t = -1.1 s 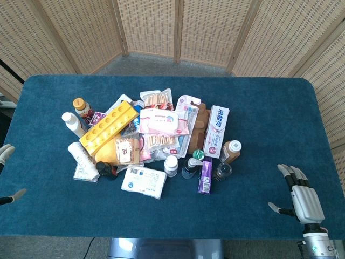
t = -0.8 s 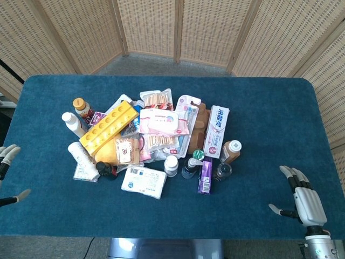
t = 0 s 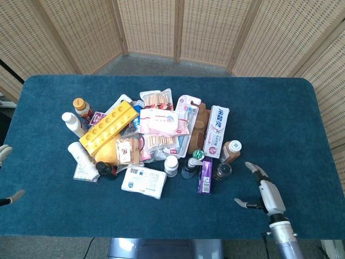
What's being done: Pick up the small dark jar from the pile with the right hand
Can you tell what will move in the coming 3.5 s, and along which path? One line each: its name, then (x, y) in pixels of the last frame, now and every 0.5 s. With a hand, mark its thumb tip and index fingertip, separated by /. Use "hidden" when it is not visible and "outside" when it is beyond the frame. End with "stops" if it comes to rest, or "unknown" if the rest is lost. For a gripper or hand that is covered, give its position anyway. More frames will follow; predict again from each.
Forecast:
small dark jar: (222, 172) (222, 172) (222, 172) (222, 172) (222, 177) (223, 180) (221, 166) (215, 140)
brown bottle with white cap: (230, 152) (230, 152) (228, 146) (229, 146) (233, 141) (240, 134) stops
left robot hand: (24, 191)/(12, 148) (20, 189)/(6, 147) (21, 189)/(7, 147) (18, 188)/(4, 146) (17, 188)/(2, 145) (16, 187)/(1, 145) (19, 188)/(4, 145) (20, 189)/(6, 146)
right robot hand: (234, 199)/(245, 162) (224, 193)/(236, 158) (215, 188)/(226, 153) (211, 186)/(226, 151) (210, 182)/(222, 159) (211, 176)/(219, 168) (208, 163)/(218, 156) (198, 137)/(210, 128)

